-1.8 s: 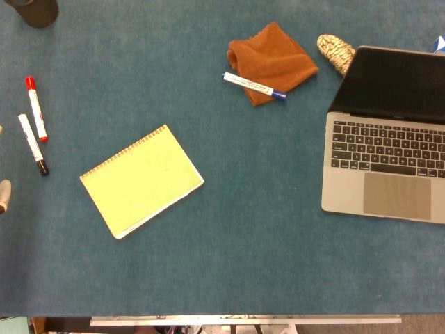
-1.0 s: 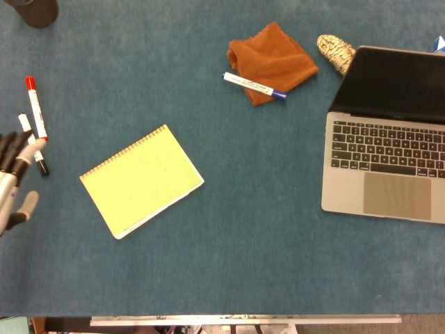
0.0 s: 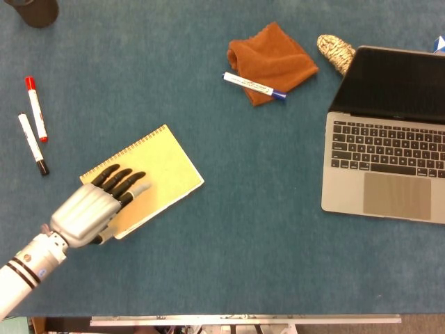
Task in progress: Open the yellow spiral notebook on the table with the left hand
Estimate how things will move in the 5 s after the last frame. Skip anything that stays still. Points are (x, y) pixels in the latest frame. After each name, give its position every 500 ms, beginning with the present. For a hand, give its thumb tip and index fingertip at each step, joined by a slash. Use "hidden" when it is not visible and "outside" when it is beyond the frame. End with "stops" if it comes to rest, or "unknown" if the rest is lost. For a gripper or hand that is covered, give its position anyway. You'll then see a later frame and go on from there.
yellow spiral notebook: (142, 181) (142, 181) (142, 181) (143, 159) (148, 137) (148, 136) (147, 135) (147, 135) (148, 135) (147, 142) (142, 165)
five-fingered robot hand: (115, 228)/(149, 185) (136, 232)/(170, 191) (134, 232)/(168, 191) (122, 203)/(149, 159) (115, 163)/(134, 114) (128, 155)/(138, 114) (147, 146)/(148, 111) (182, 129)/(171, 101) (187, 128)/(174, 102) (192, 141)/(182, 114) (193, 181)/(187, 151)

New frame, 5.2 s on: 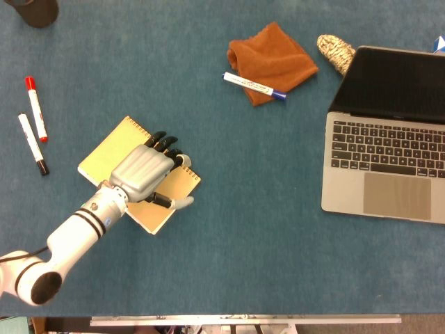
yellow spiral notebook: (140, 175) (140, 175) (140, 175) (140, 174) (145, 171) (159, 167) stops
five-fingered robot hand: (193, 199)/(188, 166) (119, 204)/(161, 160) (97, 194)/(138, 151) (88, 183)/(126, 140) (93, 166)/(127, 119) (109, 151)/(142, 103) (97, 178)/(130, 129) (112, 187)/(144, 141) (124, 188)/(156, 142) (130, 185)/(162, 140) (128, 187)/(161, 141)

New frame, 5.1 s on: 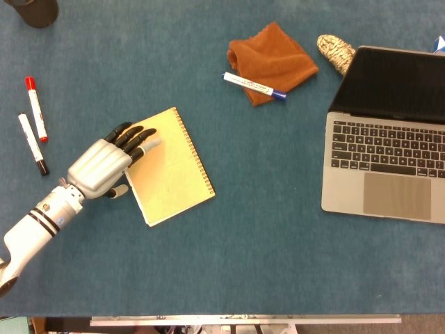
yellow spiral notebook: (162, 166) (173, 162) (188, 156) (199, 152) (201, 153) (207, 156) (213, 158) (211, 160) (172, 160) (142, 164) (156, 170)
five-fingered robot hand: (127, 187)/(161, 142) (144, 183)/(175, 142) (164, 178)/(189, 142) (183, 169)/(200, 154) (186, 174)/(193, 173) (196, 173)/(202, 173) (207, 168)/(214, 168) (203, 164)/(210, 165) (156, 163)/(162, 166) (152, 165)/(158, 171) (195, 176)/(201, 183)

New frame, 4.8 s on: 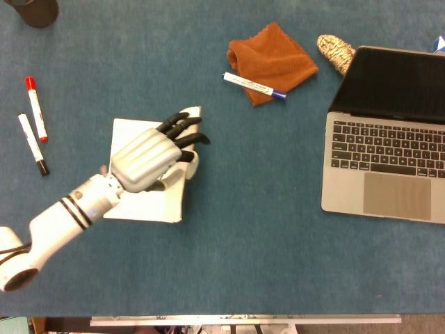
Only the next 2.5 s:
yellow spiral notebook: (149, 168) (167, 172) (170, 175) stops
five-fingered robot hand: (182, 171)/(188, 178) (214, 183)/(221, 190) (224, 191)/(248, 173) (190, 171)/(215, 133) (100, 152)/(114, 108) (19, 169)/(21, 124)

